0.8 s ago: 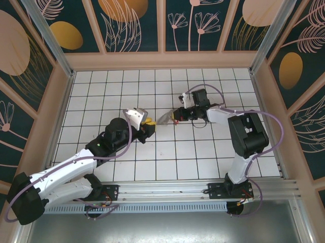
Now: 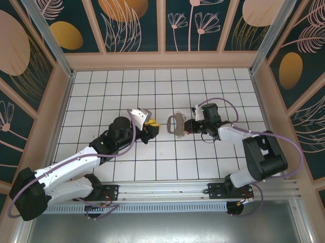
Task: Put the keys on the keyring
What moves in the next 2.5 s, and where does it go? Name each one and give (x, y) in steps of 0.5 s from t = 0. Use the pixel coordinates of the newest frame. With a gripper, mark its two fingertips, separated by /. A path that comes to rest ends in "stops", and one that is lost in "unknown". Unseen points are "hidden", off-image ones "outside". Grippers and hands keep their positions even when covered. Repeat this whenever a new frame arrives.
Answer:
robot's left gripper: (155, 121)/(160, 125) (156, 118)/(162, 122) (129, 107)/(145, 110) (100, 113)/(119, 111) (85, 114)/(104, 108) (79, 117)/(97, 110)
robot's right gripper: (184, 126)/(186, 126) (189, 118)/(198, 117) (201, 105)/(219, 104) (221, 110)/(238, 114) (223, 109)/(239, 112) (219, 109)/(236, 111)

